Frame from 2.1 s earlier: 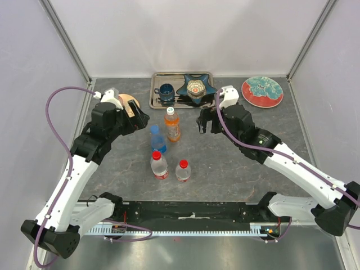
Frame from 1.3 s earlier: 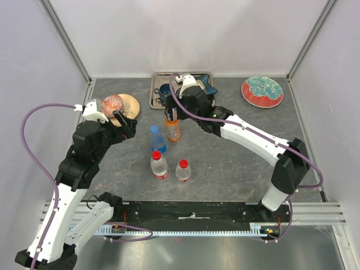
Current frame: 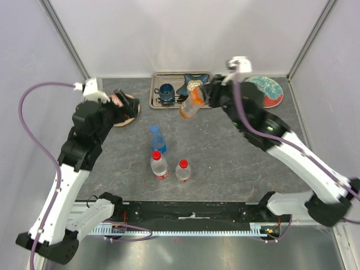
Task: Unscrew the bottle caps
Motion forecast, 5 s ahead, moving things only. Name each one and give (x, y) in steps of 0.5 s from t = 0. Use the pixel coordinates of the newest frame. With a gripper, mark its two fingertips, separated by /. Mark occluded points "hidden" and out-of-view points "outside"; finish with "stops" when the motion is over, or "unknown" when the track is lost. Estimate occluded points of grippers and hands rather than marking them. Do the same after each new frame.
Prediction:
orange drink bottle: (193, 102) (193, 125) (177, 135) (174, 134) (172, 133) (176, 123) (183, 119) (186, 117) (186, 118) (186, 120) (185, 132)
white bottle cap: hidden (212, 106) (201, 109) (196, 107) (190, 106) (193, 97) (200, 92) (202, 90) (201, 90) (203, 94) (204, 107)
robot's left gripper: (120, 105)/(138, 100) (176, 85)/(178, 90) (182, 106)/(180, 123) (186, 121)/(185, 137) (186, 125)/(186, 133) (189, 112)/(195, 122) (191, 105)/(200, 113) (189, 105)/(199, 112) (190, 104)/(200, 112) (191, 106)/(200, 114) (197, 119)/(202, 130)
robot's right gripper: (202, 86)/(209, 85) (208, 105)/(214, 103) (195, 110)/(198, 107) (186, 104)/(189, 101) (185, 106)/(189, 102) (219, 73)/(233, 73) (206, 79)/(221, 80) (201, 84)/(214, 85) (198, 87)/(210, 88) (202, 89)/(206, 89) (201, 102)/(204, 99)

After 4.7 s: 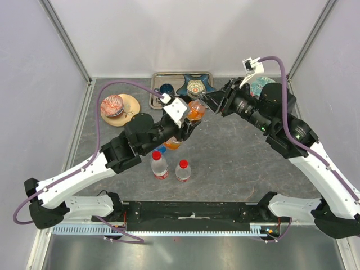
orange drink bottle: (185, 123) (184, 140) (183, 152) (183, 152) (186, 141) (189, 131) (191, 122) (193, 116) (191, 124) (189, 132) (186, 140)
white bottle cap: (204, 98) (204, 116) (205, 133) (204, 135) (205, 121) (205, 109) (206, 97) (206, 90) (206, 99) (206, 108) (206, 119)
robot's left gripper: (193, 111)/(201, 120) (199, 131)/(199, 143) (200, 152)/(192, 162) (200, 155)/(191, 165) (202, 129)/(201, 141) (200, 106)/(209, 116) (195, 103)/(205, 110) (194, 103)/(204, 110) (193, 104)/(203, 112) (194, 111)/(202, 121) (202, 135)/(199, 146)
robot's right gripper: (202, 95)/(206, 94) (201, 114)/(202, 108) (201, 139)/(198, 131) (202, 148)/(197, 134) (212, 115)/(216, 91) (209, 76)/(225, 75) (207, 81)/(219, 82) (205, 83)/(216, 84) (207, 86)/(207, 86) (202, 95)/(205, 93) (203, 118)/(204, 113)

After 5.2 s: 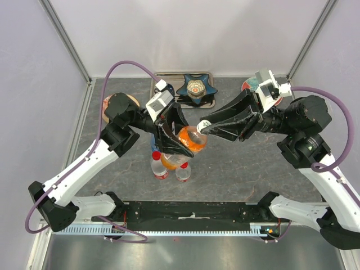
orange drink bottle: (184, 146) (183, 151) (184, 150) (186, 145) (189, 136) (194, 126) (196, 115) (193, 115) (193, 116) (195, 119) (192, 131)
white bottle cap: (204, 127) (203, 137) (204, 134) (207, 128) (210, 117) (212, 102) (211, 89) (206, 88) (206, 90) (209, 92) (211, 109)
robot's left gripper: (200, 143)/(194, 153) (199, 150)/(190, 160) (199, 148)/(191, 158) (201, 142)/(195, 152) (203, 133)/(200, 143) (206, 120)/(208, 130) (199, 104)/(208, 112) (195, 103)/(205, 110) (195, 104)/(205, 112) (197, 107)/(207, 115) (203, 117)/(206, 129)
robot's right gripper: (202, 127)/(201, 120) (202, 139)/(200, 131) (203, 136)/(201, 128) (204, 136)/(201, 121) (204, 120)/(207, 101) (211, 78)/(224, 74) (213, 74)/(229, 76) (204, 82)/(220, 84) (202, 84)/(213, 86) (205, 88)/(211, 88) (199, 100)/(202, 95)

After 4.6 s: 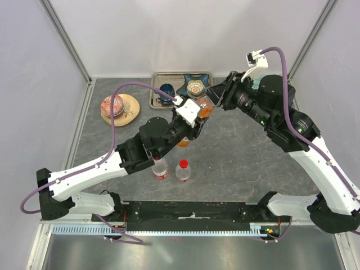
orange drink bottle: (195, 120) (191, 135) (187, 147) (186, 142) (171, 143) (163, 143) (161, 144) (161, 145) (168, 141) (185, 131) (194, 130)
white bottle cap: (210, 93) (212, 115) (214, 131) (219, 115) hidden hidden hidden hidden hidden (215, 141) (215, 141)
robot's left gripper: (199, 109)/(209, 117) (205, 129)/(203, 141) (204, 148)/(195, 158) (204, 139)/(197, 149) (186, 136)/(185, 148) (171, 131)/(174, 142) (174, 134)/(176, 144) (171, 134)/(174, 144) (173, 134)/(176, 144) (195, 123)/(198, 131) (207, 122)/(210, 130)
robot's right gripper: (205, 89)/(211, 89) (202, 114)/(203, 107) (207, 140)/(203, 131) (217, 108)/(217, 99) (225, 116)/(232, 117) (218, 142)/(223, 142) (215, 139)/(220, 139) (212, 137)/(220, 139) (214, 130)/(225, 132) (220, 92)/(234, 91) (210, 105)/(223, 101)

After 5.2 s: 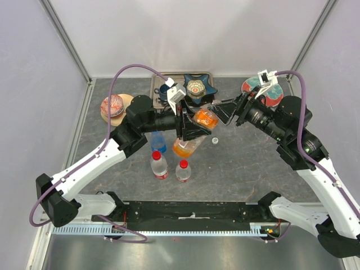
orange drink bottle: (196, 131) (196, 132) (214, 121) (232, 111) (237, 108) (240, 107) (242, 107) stops
robot's left gripper: (209, 123)/(211, 131) (208, 124)/(211, 133) (190, 115)/(199, 132) (152, 123)/(164, 140) (149, 131)/(162, 145) (150, 134)/(163, 148) (151, 134)/(164, 149) (152, 135)/(164, 150) (153, 136)/(165, 150) stops
robot's right gripper: (210, 106)/(221, 102) (209, 106)/(213, 104) (221, 98)/(226, 97) (242, 88)/(249, 89) (250, 87)/(255, 88) (250, 88)/(256, 89) (249, 89)/(254, 90) (249, 90)/(254, 92) (246, 92)/(254, 95) (245, 95)/(255, 98) (243, 96)/(255, 99)

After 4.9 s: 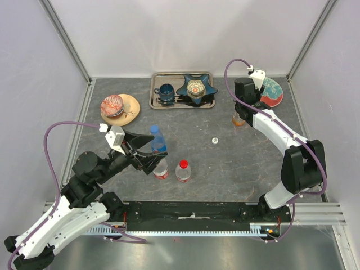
clear bottle with red cap: (183, 171) (183, 171) (183, 171) (183, 171) (183, 171) (183, 171) (184, 171) (187, 161) (192, 137) (196, 134) (183, 137)
robot's left gripper: (155, 136)/(167, 151) (157, 137)/(169, 151) (157, 137)/(169, 151) (145, 131)/(160, 143) (126, 118)/(145, 126) (133, 122)/(152, 130) (137, 124)/(155, 132) (136, 121)/(154, 130) (156, 86)/(172, 92) (188, 111)/(184, 127) (191, 121)/(186, 138)
robot's right gripper: (244, 95)/(255, 99) (243, 95)/(255, 99) (242, 93)/(255, 97) (224, 92)/(238, 95) (178, 141)/(192, 132) (178, 165)/(191, 154) (178, 166)/(188, 158) (189, 142)/(196, 138) (199, 126)/(206, 123) (211, 121)/(217, 118) (188, 118)/(194, 115)

